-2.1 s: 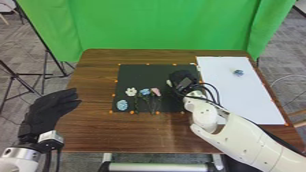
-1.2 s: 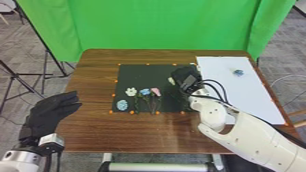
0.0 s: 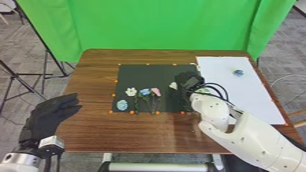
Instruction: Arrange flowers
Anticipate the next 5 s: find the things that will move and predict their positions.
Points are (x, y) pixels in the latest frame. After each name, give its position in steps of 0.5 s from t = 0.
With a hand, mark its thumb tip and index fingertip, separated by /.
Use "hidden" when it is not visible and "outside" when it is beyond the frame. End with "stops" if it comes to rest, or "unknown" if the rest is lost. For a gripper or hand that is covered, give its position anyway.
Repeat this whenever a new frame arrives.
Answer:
right hand: (181, 92)/(177, 87) (180, 92)/(175, 85) (179, 90)/(174, 81) (188, 84)/(183, 77) (211, 74)/(207, 73) (233, 73)/(228, 71) (235, 76)/(230, 73) (234, 79)/(229, 76) (234, 79)/(229, 77) (233, 79)/(229, 78) (229, 79)/(225, 77)

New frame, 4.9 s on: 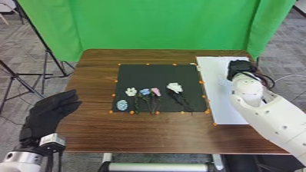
left hand: (40, 101)/(76, 90) (40, 102)/(75, 92) (40, 102)/(76, 92) (40, 102)/(75, 92) (39, 102)/(75, 93) (39, 103)/(74, 94) (39, 104)/(75, 95) (38, 106)/(73, 96) (36, 108)/(72, 97) (33, 110)/(69, 97) (26, 110)/(60, 93)
right hand: (233, 79)/(229, 78) (218, 83)/(213, 81) (207, 95)/(203, 93) (198, 99)/(195, 95) (192, 102)/(188, 98) (191, 102)/(186, 99) (190, 103)/(185, 98) (193, 95)/(188, 90) (200, 89)/(192, 83) (212, 83)/(199, 77) (240, 76)/(218, 68)

